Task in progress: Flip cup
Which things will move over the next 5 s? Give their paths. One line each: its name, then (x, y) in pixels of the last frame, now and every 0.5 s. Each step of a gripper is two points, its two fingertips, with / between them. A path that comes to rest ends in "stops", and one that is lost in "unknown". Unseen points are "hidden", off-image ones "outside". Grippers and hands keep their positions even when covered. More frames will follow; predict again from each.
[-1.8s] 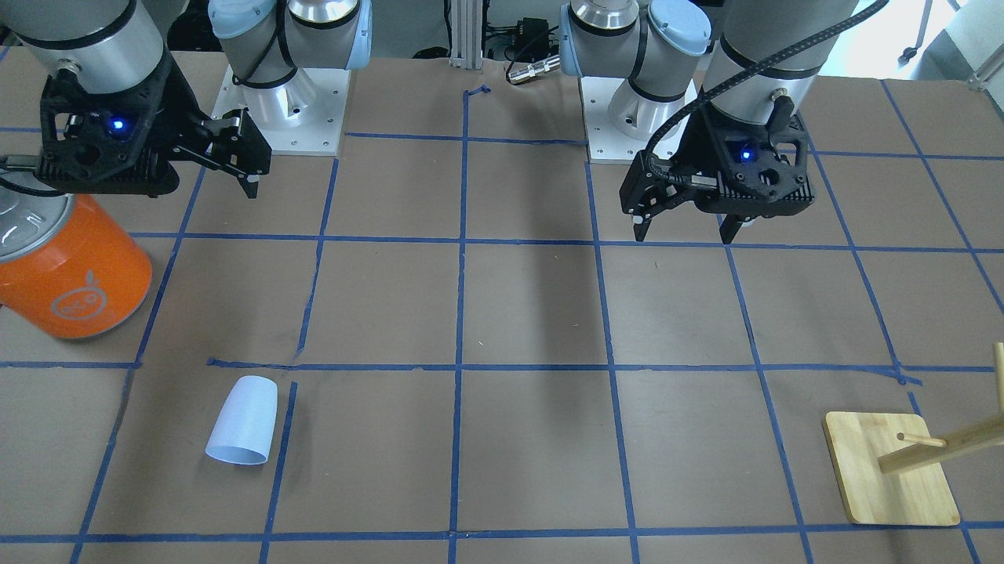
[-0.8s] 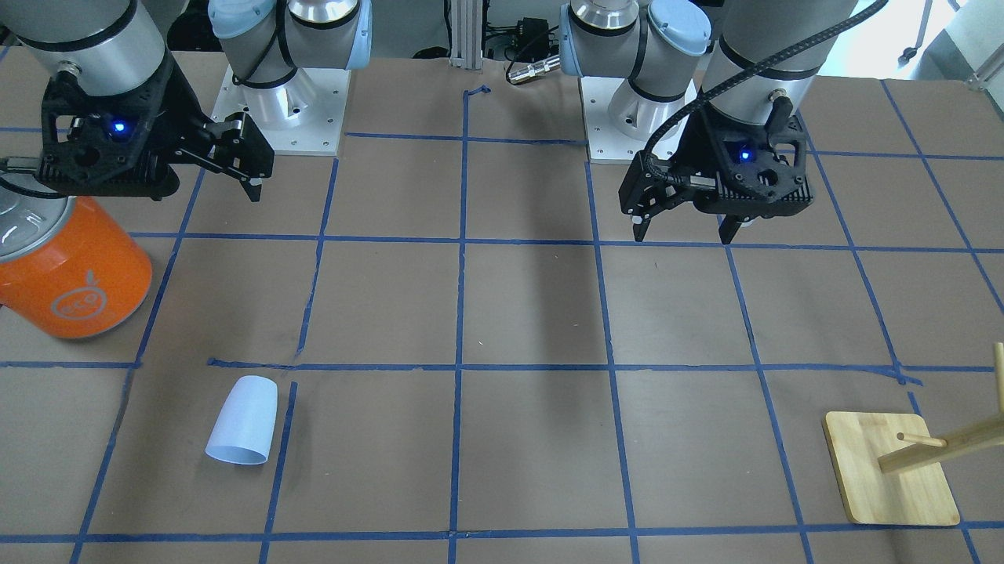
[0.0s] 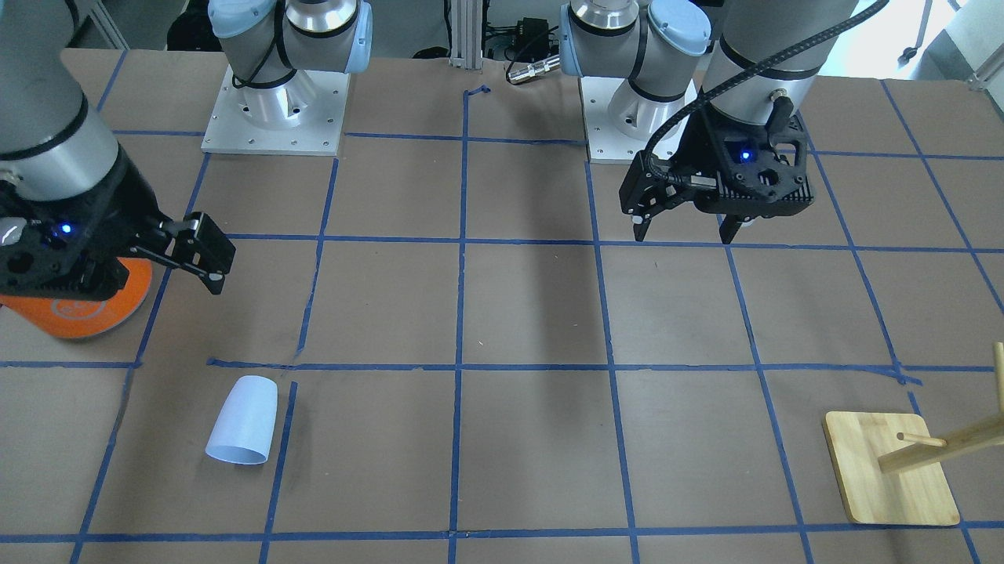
light blue cup: (243, 421) (243, 421) (243, 421) (243, 421) (243, 421) (243, 421) (256, 414) (281, 404) (370, 387) (436, 376) (468, 373)
robot's right gripper: (218, 285)/(130, 281) (235, 392)/(157, 387) (260, 426)/(190, 422) (271, 427)/(206, 423) (274, 437)/(212, 432) (274, 440)/(219, 436) (260, 437)/(242, 435) (289, 421)/(270, 421) (386, 389)/(368, 395) (457, 370)/(446, 383) (494, 374)/(490, 390)

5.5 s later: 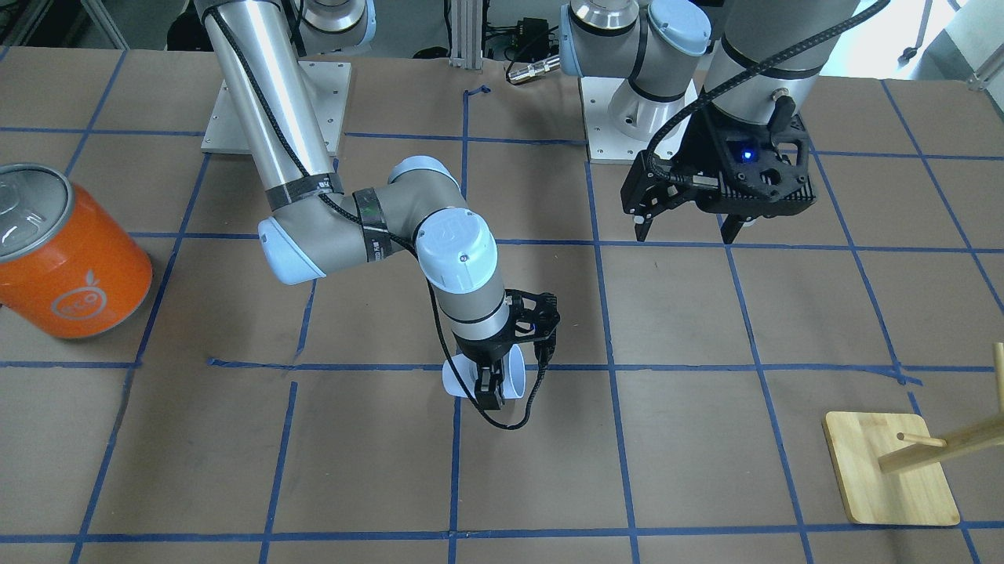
light blue cup: (485, 374) (496, 380) (500, 382) (500, 382) (500, 382) (500, 382) (525, 403) (557, 430) (589, 458) (640, 463) (698, 460)
robot's left gripper: (721, 238)/(642, 236) (721, 239)/(642, 237) (719, 241)/(640, 239) (687, 274)/(614, 268) (637, 348)/(576, 340) (570, 371)/(526, 367) (539, 377)/(507, 370) (506, 378)/(501, 377) (555, 434)/(552, 433) (694, 471)/(690, 470) (719, 460)/(716, 460)
robot's right gripper: (503, 371)/(501, 386) (502, 360)/(501, 395) (498, 351)/(497, 400) (483, 347)/(476, 398) (400, 308)/(372, 360) (336, 268)/(283, 314) (279, 238)/(196, 271) (232, 213)/(144, 233) (238, 212)/(150, 216) (258, 209)/(171, 210) (253, 210)/(165, 211)

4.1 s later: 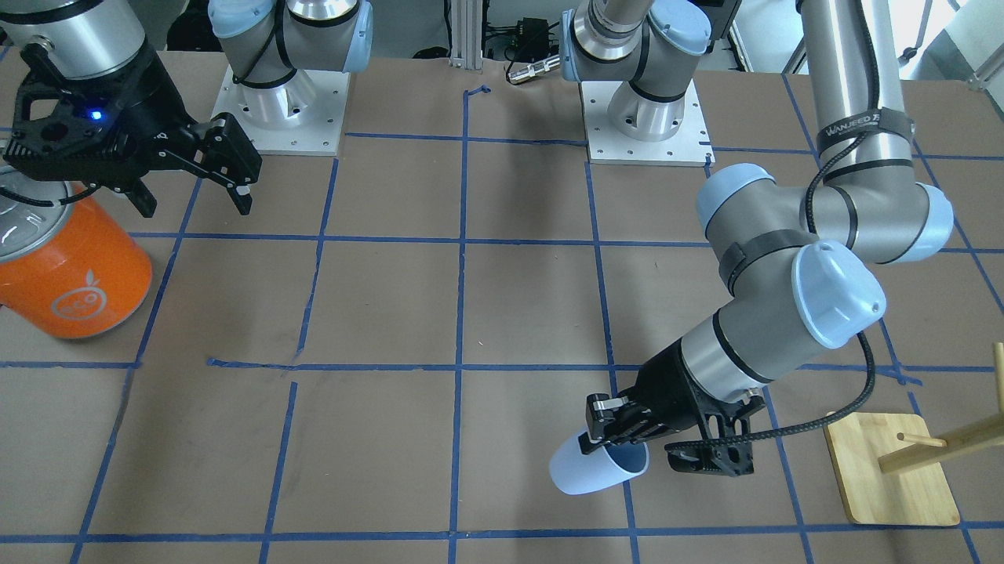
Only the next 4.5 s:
light blue cup: (598, 465) (656, 462) (714, 460) stops
robot's left gripper: (587, 449)/(584, 448) (716, 470)/(713, 470) (716, 451)/(712, 450) (711, 446)/(707, 445) (705, 451)/(701, 451) (731, 450)/(687, 443) (759, 391)/(680, 379) (727, 266)/(644, 251) (712, 211)/(633, 204) (717, 208)/(637, 207)

